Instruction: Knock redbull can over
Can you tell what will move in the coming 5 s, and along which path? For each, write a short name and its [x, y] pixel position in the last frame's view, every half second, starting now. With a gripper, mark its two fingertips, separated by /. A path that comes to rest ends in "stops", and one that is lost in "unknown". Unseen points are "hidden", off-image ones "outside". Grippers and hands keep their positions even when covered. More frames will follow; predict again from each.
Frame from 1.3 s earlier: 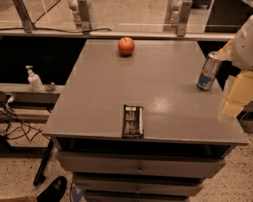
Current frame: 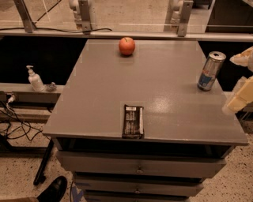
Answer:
silver and blue Red Bull can: [211, 71] [211, 71] [211, 71] [211, 71] [211, 71] [209, 70] [199, 71] [185, 81] [180, 84] stops
white gripper with yellow fingers: [226, 111]/[231, 60] [219, 105]/[231, 59] [217, 101]/[235, 57] [212, 97]/[231, 58] [206, 91]/[227, 56] [196, 83]/[216, 51] [180, 77]/[197, 49] [166, 82]/[182, 55] [160, 90]/[173, 61] [161, 92]/[173, 63] [175, 92]/[187, 61]

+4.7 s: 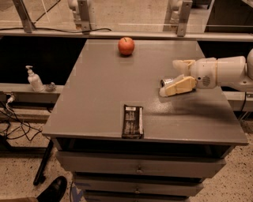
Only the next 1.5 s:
white gripper with yellow fingers: [161, 93]/[174, 64] [182, 91]/[194, 60] [203, 90]/[215, 56] [217, 89]/[228, 53]

